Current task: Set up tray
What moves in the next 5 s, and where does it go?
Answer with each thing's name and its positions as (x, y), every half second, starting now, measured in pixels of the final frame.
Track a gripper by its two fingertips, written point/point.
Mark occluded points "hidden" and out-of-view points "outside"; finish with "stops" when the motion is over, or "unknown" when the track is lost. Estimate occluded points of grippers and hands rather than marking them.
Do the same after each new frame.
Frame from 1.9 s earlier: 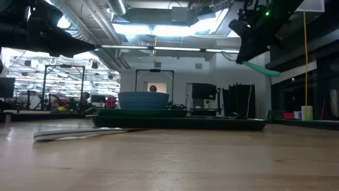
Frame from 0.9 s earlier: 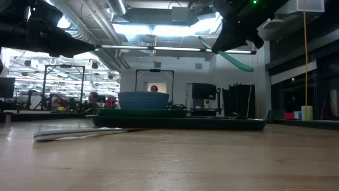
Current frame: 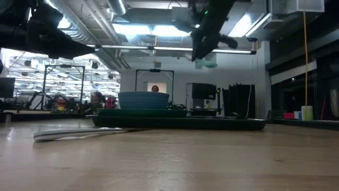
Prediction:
green-handled spoon: (201, 61) (202, 88) (206, 98) (206, 110) (206, 114) (206, 116) stops
robot's left gripper: (93, 51)/(93, 51) (93, 50)/(93, 50) (90, 47)/(90, 47) (90, 47)/(90, 47) (90, 47)/(90, 47) (90, 47)/(90, 47) (90, 47)/(90, 47) (90, 48)/(90, 48) (90, 48)/(90, 48) (90, 50)/(90, 50) (85, 61)/(85, 61)
robot's right gripper: (193, 61)/(195, 62) (195, 90)/(197, 90) (198, 101)/(200, 101) (201, 111)/(204, 111) (201, 115)/(203, 116) (200, 116)/(203, 117) (199, 116)/(204, 117) (199, 100)/(203, 101) (203, 61)/(203, 61) (214, 71)/(215, 71) (186, 64)/(186, 64)

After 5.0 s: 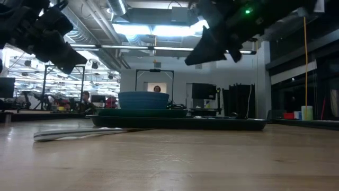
knife with grey and white handle: (90, 133) (90, 133) (90, 133) (90, 133) (90, 133) (90, 133) (90, 133) (89, 130) (87, 123) (94, 94) (110, 66)
robot's left gripper: (85, 61)/(85, 61) (83, 76)/(83, 76) (76, 79)/(76, 79) (83, 82)/(83, 82) (80, 97)/(82, 96) (80, 101)/(84, 98) (74, 129)/(78, 130) (66, 144)/(69, 147) (66, 144)/(66, 145) (77, 96)/(77, 96) (85, 74)/(84, 73)
robot's right gripper: (186, 64)/(186, 64) (174, 56)/(174, 56) (178, 63)/(178, 63) (177, 56)/(177, 56) (180, 41)/(181, 42) (182, 39)/(183, 40) (183, 40)/(183, 40) (182, 39)/(183, 40) (184, 43)/(185, 44) (186, 43)/(187, 44) (195, 36)/(195, 36)

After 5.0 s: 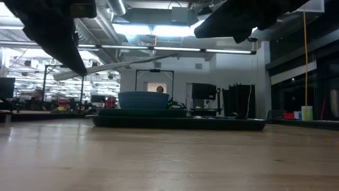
knife with grey and white handle: (110, 66) (138, 40) (133, 29) (129, 18) (132, 14) (136, 11) (139, 7) (151, 9) (155, 8) (154, 6) (152, 4)
robot's left gripper: (85, 74)/(84, 73) (119, 59)/(118, 58) (135, 37)/(134, 36) (133, 19)/(132, 18) (133, 6)/(132, 5) (133, 6)/(132, 5) (141, 6)/(141, 5) (152, 12)/(152, 11) (158, 4)/(158, 3) outside outside
robot's right gripper: (195, 36)/(195, 36) (192, 36)/(192, 37) (175, 34)/(176, 34) outside/(157, 0) outside outside outside outside outside outside outside

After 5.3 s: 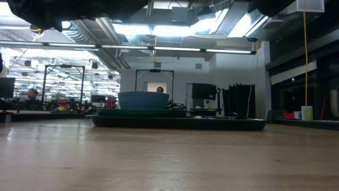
knife with grey and white handle: (151, 3) (151, 3) (151, 3) (150, 3) (152, 4) (156, 8) (160, 12) (169, 21) (184, 36) (199, 51) (218, 72)
robot's left gripper: outside outside outside outside outside outside (101, 6)/(100, 5) (99, 26)/(99, 26) (96, 24)/(96, 24) (94, 39)/(94, 39) (94, 48)/(94, 48)
robot's right gripper: outside outside outside outside outside outside outside (163, 16)/(164, 17) (171, 30)/(172, 31) (193, 47)/(194, 48) (211, 71)/(213, 72)

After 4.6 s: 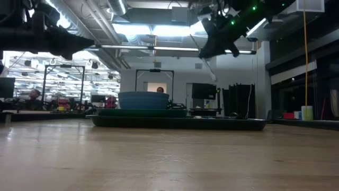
knife with grey and white handle: (203, 58) (221, 76) (231, 85) (230, 94) (229, 103) (228, 109) (229, 113) (229, 117) stops
robot's right gripper: (198, 55)/(198, 56) (214, 74)/(216, 74) (226, 84)/(227, 85) (218, 94)/(219, 94) (220, 107)/(222, 107) (221, 113)/(223, 113) (222, 116)/(223, 116) (222, 118)/(223, 118) stops

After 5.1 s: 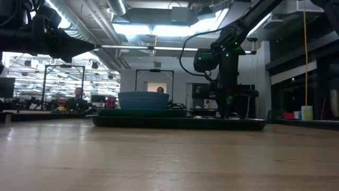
robot's left gripper: (94, 47)/(94, 47) (94, 47)/(94, 47) (94, 48)/(94, 48) (95, 54)/(95, 53) stops
robot's right gripper: (221, 119)/(225, 119) (220, 99)/(223, 100) (221, 68)/(221, 68) (205, 62)/(205, 62) (215, 63)/(215, 63) (237, 59)/(237, 59) (243, 61)/(243, 61) (243, 63)/(243, 63) (243, 63)/(243, 63) (249, 61)/(248, 61) (292, 34)/(291, 34)

